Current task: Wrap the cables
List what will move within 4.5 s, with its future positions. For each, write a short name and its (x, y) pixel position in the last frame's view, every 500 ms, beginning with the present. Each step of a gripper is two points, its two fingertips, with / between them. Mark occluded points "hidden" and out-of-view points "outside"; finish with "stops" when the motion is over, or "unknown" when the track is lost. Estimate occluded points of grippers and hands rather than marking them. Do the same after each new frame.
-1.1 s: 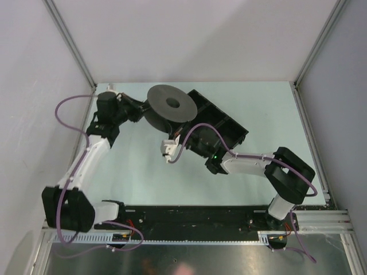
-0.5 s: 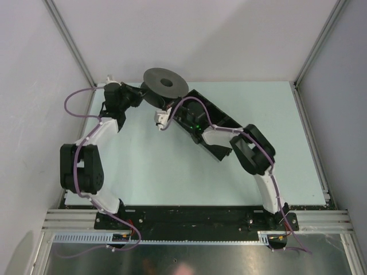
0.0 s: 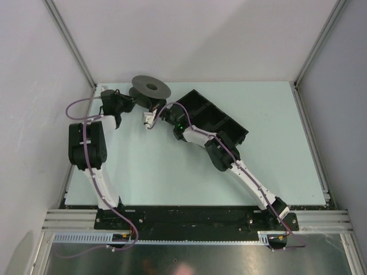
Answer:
robot's left gripper: (138, 98)/(138, 98) (141, 103)/(142, 100) (136, 114)/(139, 106) (136, 115)/(138, 107) (135, 116)/(138, 107) (135, 115)/(138, 106) (128, 109)/(132, 99) (114, 106)/(124, 95) (138, 76)/(156, 77) (148, 93)/(167, 101)
robot's right gripper: (148, 96)/(148, 96) (151, 98)/(151, 98) (152, 100)/(152, 100) (151, 105)/(151, 104) (153, 111)/(153, 108) (153, 114)/(153, 109) (152, 107)/(152, 100) (160, 97)/(164, 84) (199, 65)/(215, 47) (256, 95)/(278, 87)

